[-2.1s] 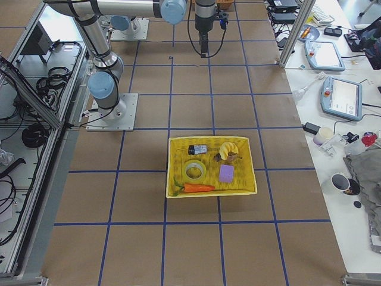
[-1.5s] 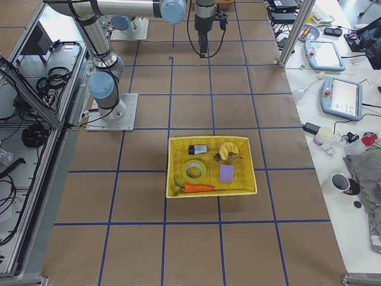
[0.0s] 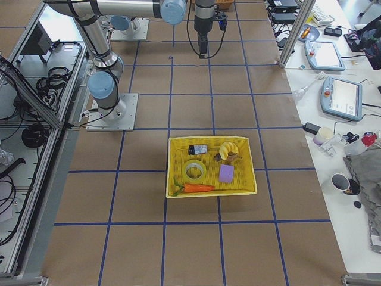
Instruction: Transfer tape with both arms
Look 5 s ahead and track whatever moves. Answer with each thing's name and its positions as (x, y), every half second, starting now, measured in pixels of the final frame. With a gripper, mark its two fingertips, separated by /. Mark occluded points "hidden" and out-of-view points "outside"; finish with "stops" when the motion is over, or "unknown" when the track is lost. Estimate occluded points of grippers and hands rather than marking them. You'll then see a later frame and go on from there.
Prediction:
yellow tape roll: (194, 171) (194, 171) (194, 171) (194, 171) (194, 171) (194, 171) (194, 171) (194, 171) (195, 171) (196, 171) (203, 150)
robot's right gripper: (200, 46)/(202, 58) (200, 46)/(202, 58) (200, 47)/(202, 59) (203, 48)/(204, 60) (209, 76)/(212, 89) (208, 126)/(214, 142) (198, 146)/(203, 162) (191, 154)/(196, 170) (189, 158)/(192, 173) (191, 162)/(192, 167) (199, 153)/(200, 157)

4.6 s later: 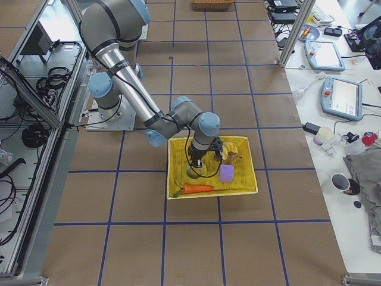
yellow tape roll: (196, 171) (204, 146) (213, 122) (221, 96) (228, 71) (231, 61) stops
robot's left gripper: outside outside outside outside outside outside outside outside outside (219, 3)/(222, 10) (226, 35)/(228, 43)
robot's right gripper: (192, 161)/(193, 166) (200, 150)/(201, 153) (213, 110)/(213, 113) (225, 68)/(223, 71) (234, 55)/(232, 57) (237, 52)/(235, 54) (234, 55)/(232, 57) (238, 44)/(230, 52) (233, 39)/(229, 49) (213, 43)/(214, 55) (218, 44)/(219, 56)

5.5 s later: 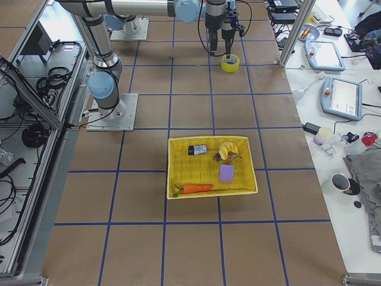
robot's left gripper: (227, 51)/(228, 58) (229, 56)/(229, 59) (228, 42)/(228, 44) (227, 11)/(227, 13) outside outside outside outside outside outside outside

